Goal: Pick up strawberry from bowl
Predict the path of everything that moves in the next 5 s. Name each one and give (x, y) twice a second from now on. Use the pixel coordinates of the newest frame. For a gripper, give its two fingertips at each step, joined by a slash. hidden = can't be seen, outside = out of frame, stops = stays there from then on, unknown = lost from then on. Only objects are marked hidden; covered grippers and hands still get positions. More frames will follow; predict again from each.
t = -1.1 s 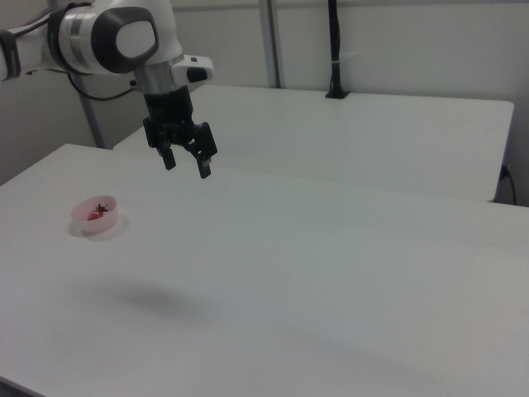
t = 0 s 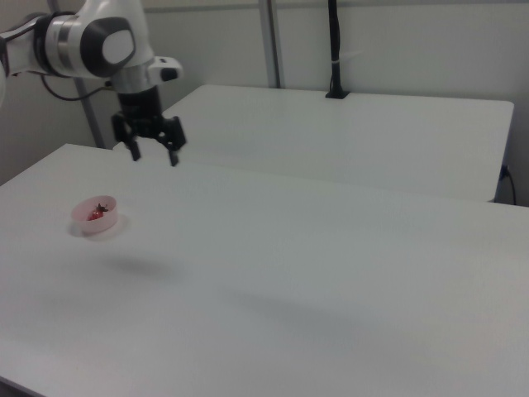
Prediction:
red strawberry: (96, 214) (96, 214) (96, 214) (96, 214) (96, 214) (141, 213) (202, 211) (262, 209) (308, 247) (319, 263) (319, 269)
black robot gripper: (136, 160)/(174, 165) (97, 182)/(129, 184) (82, 197)/(109, 197) (85, 205)/(107, 204) (88, 213)/(105, 211) (134, 214)/(151, 212) (194, 211)/(212, 212) (254, 209)/(274, 212) (300, 250)/(321, 251) (273, 231)/(300, 235) (222, 191)/(256, 199)

